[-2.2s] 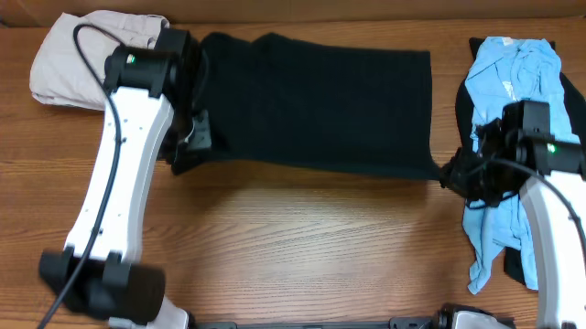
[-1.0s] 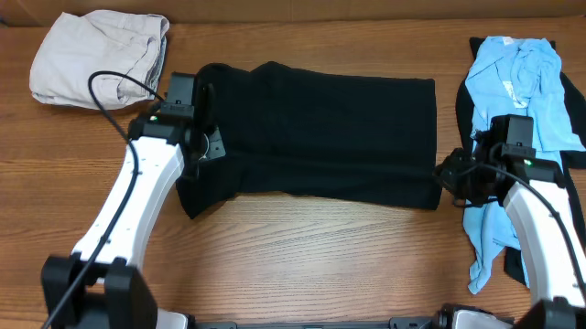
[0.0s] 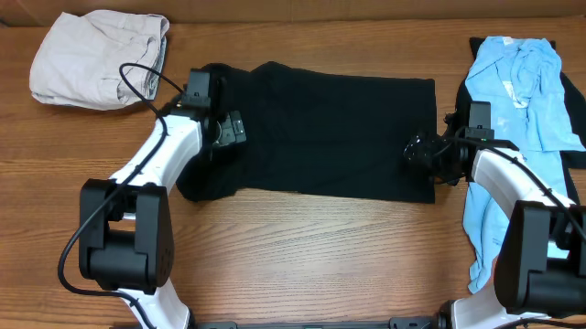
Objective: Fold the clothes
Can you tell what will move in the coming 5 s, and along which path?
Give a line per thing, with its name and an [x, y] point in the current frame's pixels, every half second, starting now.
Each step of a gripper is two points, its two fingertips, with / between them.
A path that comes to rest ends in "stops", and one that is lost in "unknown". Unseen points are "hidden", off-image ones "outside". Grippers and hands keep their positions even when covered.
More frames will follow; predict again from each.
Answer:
robot's left gripper: [193, 142]/[233, 131] [153, 125]/[201, 111] [160, 145]/[195, 131] [182, 177]/[202, 171] [187, 176]/[197, 174] [197, 178]/[198, 178] [193, 160]/[196, 159] [175, 160]/[206, 151] [169, 180]/[205, 172] [180, 184]/[212, 180] [186, 188]/[211, 179]
robot's right gripper: [404, 151]/[435, 167] [418, 137]/[456, 153] [417, 146]/[455, 162] [417, 146]/[455, 162] [417, 146]/[455, 161] [417, 146]/[455, 161] [417, 146]/[456, 161] [417, 146]/[455, 162] [416, 144]/[457, 160] stops

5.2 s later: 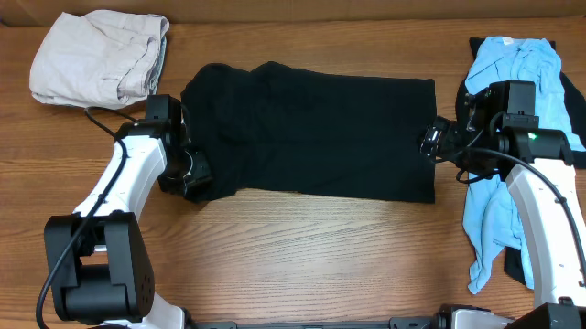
robot's left gripper: [191, 185]/[209, 176] [202, 183]/[206, 180] [183, 181]/[199, 173] [195, 185]/[202, 182] [198, 184]/[198, 183] [192, 150]/[192, 150] [183, 121]/[184, 121] [164, 133]/[203, 118] [156, 146]/[201, 133] [191, 171]/[230, 162] [190, 155]/[228, 146]
robot's right gripper: [418, 144]/[460, 158] [420, 145]/[462, 159] [420, 145]/[462, 159] [420, 145]/[462, 159] [420, 145]/[462, 159] [420, 144]/[462, 158] [420, 144]/[463, 157] [420, 142]/[463, 156] [412, 154]/[453, 169] [382, 165]/[410, 171] [394, 163]/[406, 165]

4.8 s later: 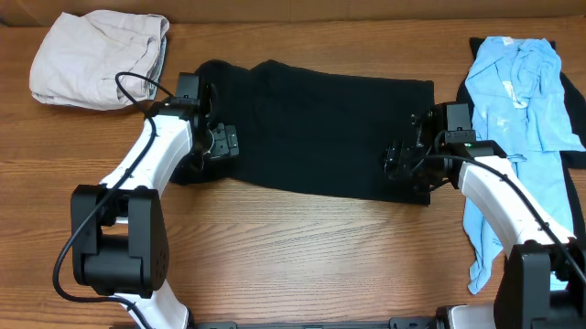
black shirt: [302, 132] [302, 132] [304, 137] [297, 159] [295, 164] [295, 164] [295, 164] [293, 162] [292, 161] [293, 163] [295, 167]
robot's left gripper: [194, 157]/[232, 149] [190, 153]/[224, 146] [189, 166]/[225, 159] [180, 212]/[218, 207] [169, 192]/[216, 183] [181, 75]/[227, 76] [219, 83]/[256, 91] [228, 94]/[258, 101] [244, 92]/[244, 92] [252, 120]/[253, 120] [230, 157]/[251, 158]
robot's right gripper: [381, 163]/[410, 169] [401, 166]/[401, 166] [399, 183]/[399, 183] [402, 222]/[402, 222] [404, 200]/[419, 206] [400, 162]/[431, 169] [400, 165]/[431, 173] [400, 165]/[431, 173] [400, 161]/[431, 168] [397, 163]/[428, 170] [396, 162]/[426, 169]

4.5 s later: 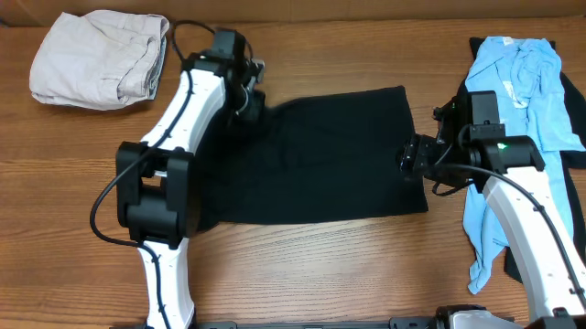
black shirt: [293, 163] [295, 167] [297, 172] stops
robot's left gripper: [252, 120]/[253, 120] [230, 157]/[251, 158] [219, 102]/[251, 105] [208, 109]/[246, 117] [205, 113]/[243, 127] [225, 128]/[225, 128] [215, 84]/[215, 85] [223, 128]/[224, 128] [209, 188]/[221, 189] [207, 160]/[235, 163] [183, 158]/[213, 159]

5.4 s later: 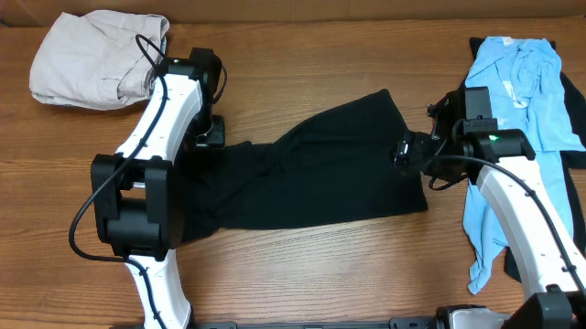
black shirt: [299, 175] [299, 175] [298, 173] [290, 168] [289, 167] [289, 167] [289, 167] [289, 165] [287, 153] [289, 164] [290, 172]
robot's left gripper: [184, 152]/[212, 152] [195, 159]/[210, 159] [203, 158]/[204, 158] [204, 94]/[204, 94] [206, 89]/[206, 89] [206, 88]/[206, 88] [206, 90]/[206, 90] [206, 90]/[206, 90] [192, 72]/[192, 72] [184, 112]/[184, 112] [180, 130]/[180, 130]
robot's right gripper: [392, 159]/[427, 166] [391, 160]/[427, 167] [391, 160]/[427, 167] [391, 153]/[426, 160] [392, 102]/[427, 105] [387, 81]/[415, 79] [375, 98]/[397, 93] [382, 94]/[383, 94] [408, 81]/[408, 81] [421, 103]/[421, 103] [417, 116]/[417, 116]

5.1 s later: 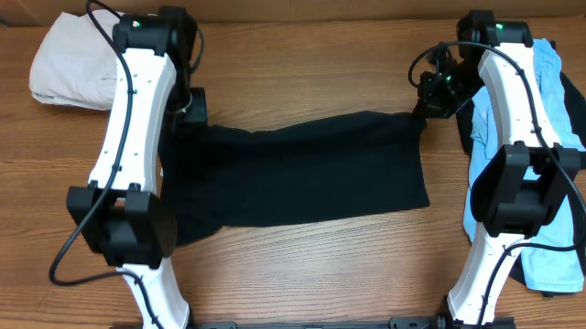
black shirt: [290, 174] [287, 180] [285, 181] [285, 181] [298, 179] [333, 175] [316, 175] [301, 175] stops
robot's left gripper: [182, 136]/[182, 136] [184, 185]/[185, 185] [164, 199]/[209, 197] [149, 131]/[199, 125] [140, 101]/[194, 92] [133, 98]/[187, 91] [132, 92]/[186, 85] [132, 90]/[186, 83] [142, 93]/[195, 87] [161, 126]/[213, 121] [200, 158]/[241, 159]
robot's right gripper: [417, 119]/[417, 119] [418, 148]/[418, 148] [403, 173]/[431, 181] [401, 166]/[426, 173] [403, 172]/[404, 172] [457, 163]/[458, 163] [405, 150]/[406, 150] [329, 154]/[334, 153] [315, 153]/[336, 152] [397, 140]/[426, 144] [396, 142]/[425, 145]

